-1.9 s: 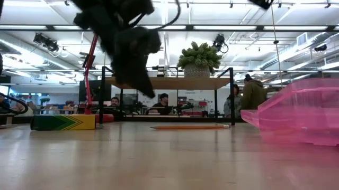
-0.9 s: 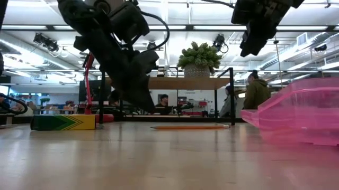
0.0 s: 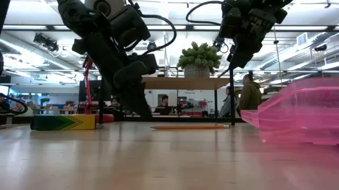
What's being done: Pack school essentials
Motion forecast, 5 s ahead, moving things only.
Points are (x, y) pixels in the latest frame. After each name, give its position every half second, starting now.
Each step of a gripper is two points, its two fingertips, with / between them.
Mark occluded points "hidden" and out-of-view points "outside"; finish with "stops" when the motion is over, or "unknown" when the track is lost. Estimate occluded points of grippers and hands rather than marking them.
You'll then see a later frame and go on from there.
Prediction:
robot's left gripper: (152, 120)/(152, 120) (154, 127)/(154, 127) (158, 116)/(158, 116) (153, 121)/(153, 121) (153, 121)/(153, 121) (151, 126)/(151, 126) (151, 126)/(151, 126) (152, 131)/(152, 131) (157, 124)/(157, 124) (158, 122)/(158, 122) (150, 127)/(150, 127)
robot's right gripper: (230, 69)/(230, 70) (230, 69)/(230, 69) (230, 69)/(230, 70) (231, 69)/(230, 70) (231, 69)/(231, 70) (231, 69)/(231, 70) (231, 70)/(230, 70) (231, 86)/(230, 86) (231, 89)/(229, 92) (230, 89)/(228, 92) (219, 88)/(218, 92)

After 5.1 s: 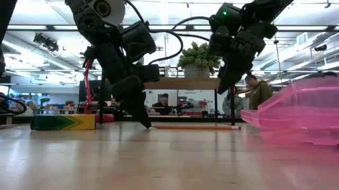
orange pencil: (197, 128) (197, 128) (196, 125) (195, 122) (195, 120) (195, 120) (195, 120) (196, 120) (196, 121) stops
robot's right gripper: (223, 92)/(221, 95) (237, 99)/(234, 103) (235, 99)/(232, 103) (230, 104)/(227, 105) (237, 111)/(232, 112) (237, 113)/(233, 114) (234, 112)/(231, 113) (239, 117)/(236, 118) (234, 115)/(231, 116) (234, 116)/(233, 116) (231, 112)/(230, 112)

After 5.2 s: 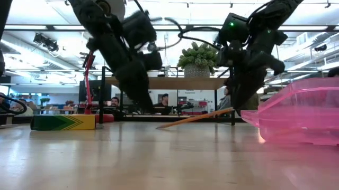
orange pencil: (199, 118) (242, 96) (286, 75) (320, 57) (318, 82) (320, 126) stops
robot's left gripper: (155, 114)/(155, 113) (158, 61)/(159, 58) (156, 54)/(156, 50) (147, 49)/(147, 43) (133, 57)/(132, 51) (133, 56)/(133, 52) (128, 63)/(128, 59) (83, 92)/(87, 85) (76, 93)/(88, 86) (89, 89)/(100, 79) (100, 84)/(111, 73)
robot's right gripper: (236, 108)/(236, 108) (259, 56)/(258, 57) outside outside outside outside outside outside outside outside outside

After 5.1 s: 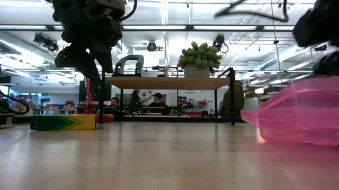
orange pencil: (320, 126) (320, 126) (300, 112) (272, 100) (217, 103) (215, 111) (217, 124) stops
translucent pink pencil case: (304, 112) (304, 112) (289, 97) (271, 85) (236, 88) (229, 97) (225, 118) (224, 119) (225, 115) (225, 113) (225, 112)
robot's left gripper: (100, 84)/(111, 73) (100, 83)/(111, 73) (99, 82)/(110, 72) (97, 82)/(107, 70) (92, 79)/(102, 66) (82, 75)/(91, 61) (87, 75)/(96, 61) (86, 73)/(95, 59) (93, 67)/(105, 52) (111, 59)/(125, 43) (127, 55)/(140, 39)
robot's right gripper: outside outside/(332, 117) outside/(334, 128) (260, 96)/(259, 98) (212, 102)/(211, 103) (210, 103)/(209, 105) (215, 53)/(213, 63) (287, 34)/(278, 47) outside outside outside

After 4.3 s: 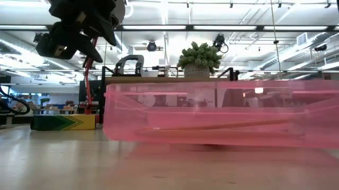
robot's left gripper: (101, 61)/(114, 44) (128, 56)/(141, 40) (129, 57)/(141, 40) (124, 47)/(137, 28) (124, 48)/(136, 29) (126, 50)/(139, 32) (127, 49)/(140, 30) (125, 47)/(137, 28) (124, 46)/(136, 27) stops
robot's right gripper: outside outside outside outside outside outside outside outside/(332, 90) outside outside outside

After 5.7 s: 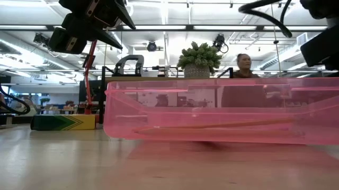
robot's left gripper: (122, 47)/(134, 28) (125, 46)/(137, 27) (135, 42)/(146, 22) (131, 39)/(142, 18) (128, 36)/(138, 14) stops

